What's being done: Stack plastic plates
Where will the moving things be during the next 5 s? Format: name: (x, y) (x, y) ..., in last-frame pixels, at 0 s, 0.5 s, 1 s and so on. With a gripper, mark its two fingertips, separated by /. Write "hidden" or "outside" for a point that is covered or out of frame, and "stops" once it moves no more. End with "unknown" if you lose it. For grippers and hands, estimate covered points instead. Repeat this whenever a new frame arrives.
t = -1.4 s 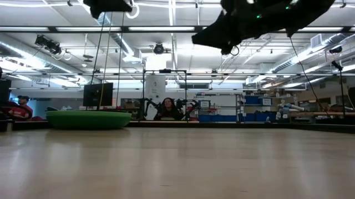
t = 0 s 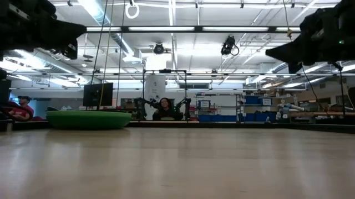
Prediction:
robot's left gripper: (84, 28)/(84, 28) (89, 46)/(89, 46) (75, 29)/(75, 29) (73, 30)/(72, 29) (73, 28)/(72, 28) (78, 26)/(77, 26) (76, 31)/(75, 30) (75, 38)/(75, 38) (80, 32)/(80, 32) (82, 28)/(81, 27) (85, 28)/(85, 28)
robot's right gripper: (266, 53)/(266, 53) (276, 44)/(275, 44) (271, 58)/(271, 58) (270, 54)/(270, 54) (283, 43)/(282, 43) (280, 47)/(279, 48) (279, 37)/(278, 38) (276, 46)/(276, 47) (288, 38)/(287, 39) (281, 46)/(280, 47) (283, 44)/(282, 45)

